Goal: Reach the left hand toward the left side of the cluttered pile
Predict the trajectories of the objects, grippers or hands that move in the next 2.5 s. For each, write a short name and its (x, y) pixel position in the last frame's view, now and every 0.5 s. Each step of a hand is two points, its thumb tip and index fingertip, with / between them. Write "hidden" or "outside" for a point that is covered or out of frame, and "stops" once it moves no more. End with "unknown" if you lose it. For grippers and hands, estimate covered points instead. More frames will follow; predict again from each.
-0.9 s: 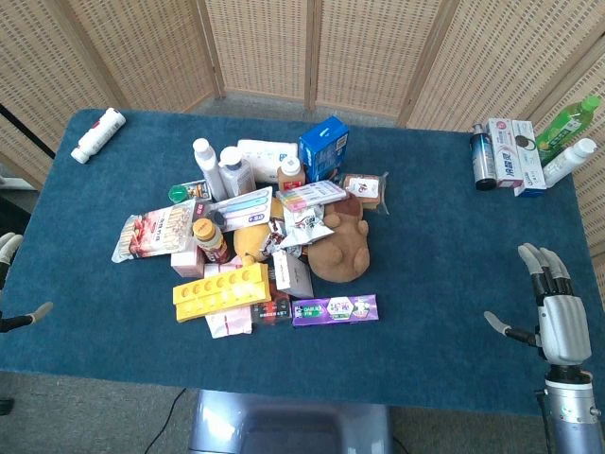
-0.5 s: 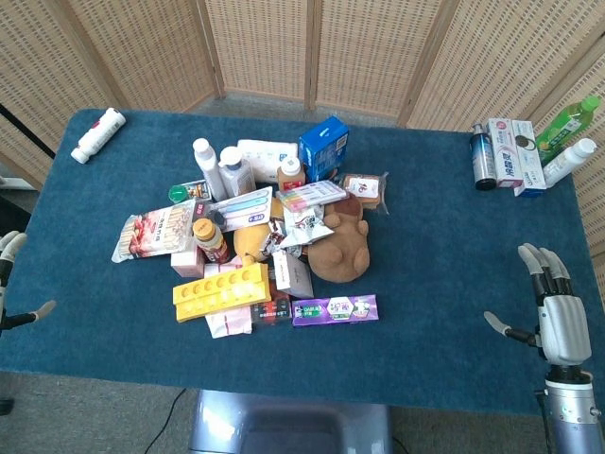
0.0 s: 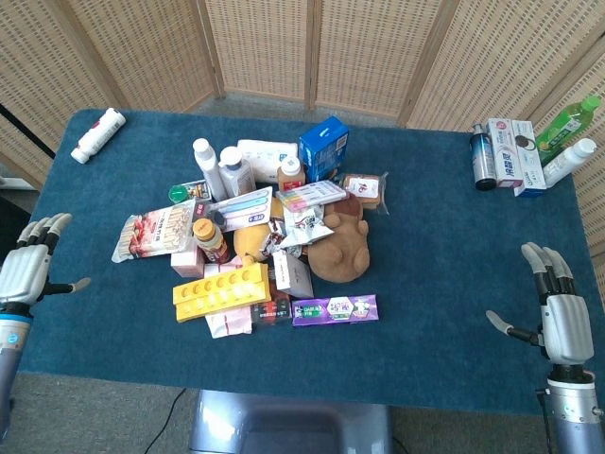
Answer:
clear bag of snack sticks: (155, 232) (155, 232) (157, 229) (159, 223) (143, 206) (117, 188)
left robot hand: (89, 280)/(71, 216) (121, 267)/(108, 206) (145, 256)/(138, 201) (157, 243)/(148, 208) (136, 229)/(127, 189) (110, 214)/(97, 167)
right robot hand: (487, 311)/(523, 245) (491, 310)/(529, 244) (497, 308)/(538, 241) (499, 306)/(543, 240) (495, 309)/(538, 242) (493, 309)/(537, 242)

